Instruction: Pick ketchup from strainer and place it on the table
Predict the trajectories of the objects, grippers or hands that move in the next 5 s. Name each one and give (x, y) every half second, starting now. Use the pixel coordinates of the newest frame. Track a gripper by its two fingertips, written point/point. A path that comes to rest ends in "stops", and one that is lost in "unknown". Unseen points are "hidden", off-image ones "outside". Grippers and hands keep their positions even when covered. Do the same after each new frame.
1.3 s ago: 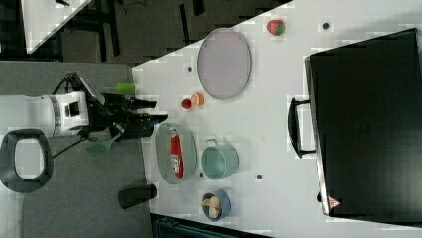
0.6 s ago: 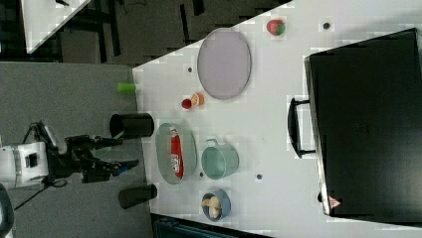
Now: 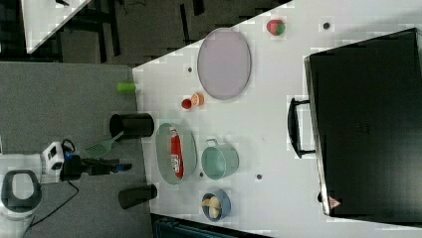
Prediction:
red ketchup bottle: (176, 155) (176, 155) (176, 154) (176, 154) (176, 153) (175, 153) (146, 152) (118, 147) (129, 112) (172, 85) (198, 91)
black robot gripper: (119, 162)/(132, 166) (128, 165)/(141, 167) (147, 165)/(160, 165) (161, 165)/(173, 165) (172, 164)/(184, 166) (173, 164)/(183, 165) (143, 164)/(154, 166) (115, 160)/(127, 163) (128, 128)/(140, 131) (170, 105)/(182, 107) (196, 110)/(208, 113)

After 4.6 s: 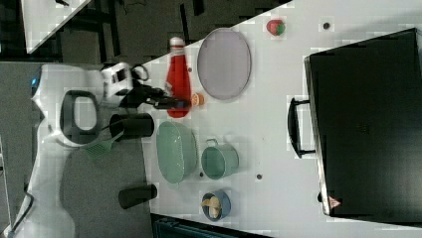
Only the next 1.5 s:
red ketchup bottle: (178, 82) (201, 92) (224, 103) (247, 114)
black robot gripper: (176, 102)/(188, 104) (199, 111)/(211, 114) (222, 121)/(233, 124) (245, 130)/(256, 134)

